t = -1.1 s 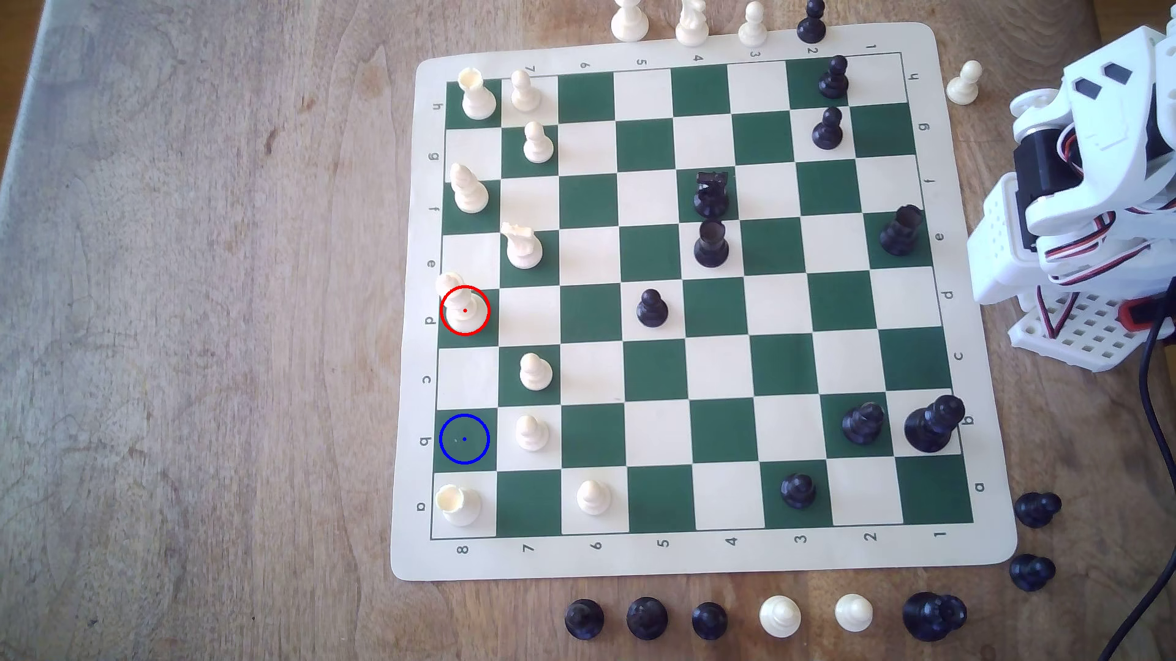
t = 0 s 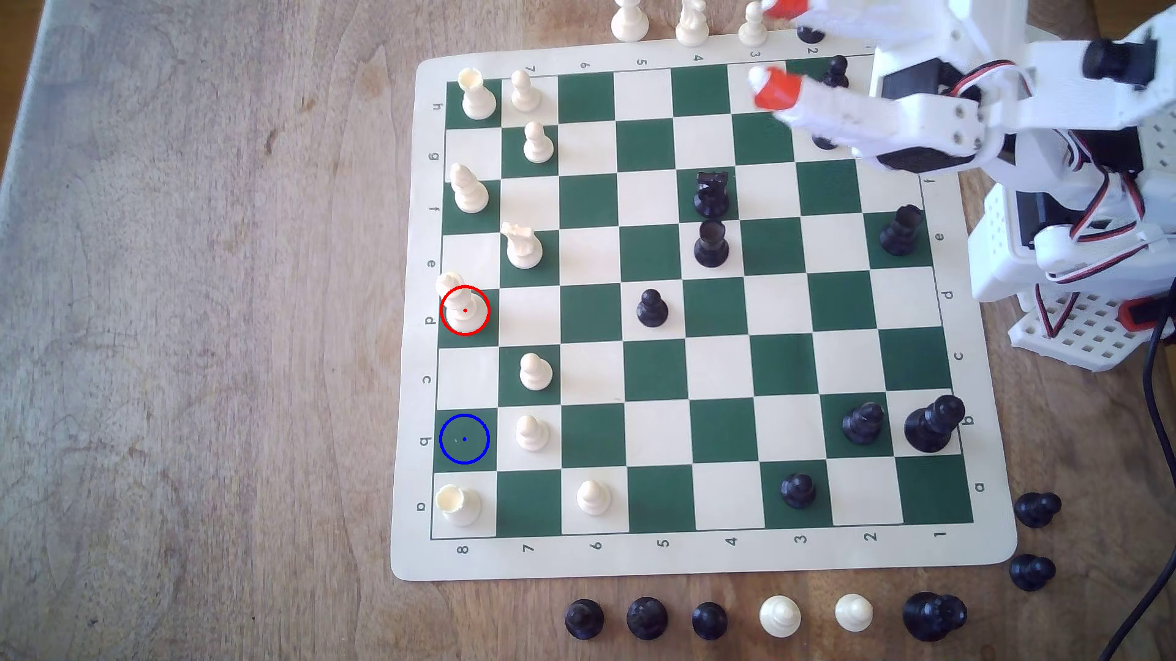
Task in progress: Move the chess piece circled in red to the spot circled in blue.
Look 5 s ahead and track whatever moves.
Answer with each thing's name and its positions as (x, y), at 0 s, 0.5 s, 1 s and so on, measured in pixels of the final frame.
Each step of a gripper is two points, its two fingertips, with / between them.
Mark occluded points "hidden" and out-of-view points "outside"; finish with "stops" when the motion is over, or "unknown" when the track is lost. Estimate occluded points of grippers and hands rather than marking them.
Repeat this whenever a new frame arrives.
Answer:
gripper: (744, 16)/(736, 58) (662, 89)/(661, 129) (580, 182)/(587, 227) (548, 191)/(547, 232) (483, 202)/(478, 247) (454, 233)/(447, 279) (437, 256)/(431, 299) (448, 273)/(444, 314) (451, 284)/(447, 323) (448, 283)/(445, 308) (448, 283)/(447, 299)

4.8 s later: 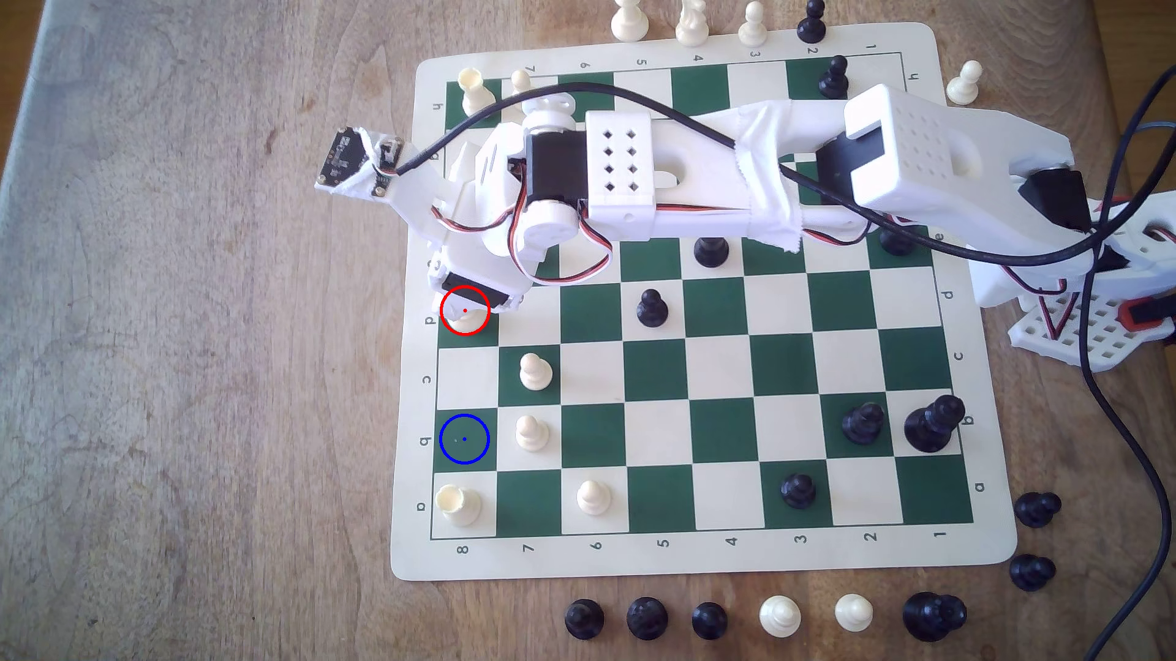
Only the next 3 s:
white chess king: (459, 303) (458, 286) (448, 336) (445, 393) (453, 417) (459, 433) (461, 435)
gripper: (448, 283)/(446, 300) (456, 276)/(454, 293) (441, 326)/(441, 344) (431, 391)/(433, 410) (441, 421)/(442, 439) stops

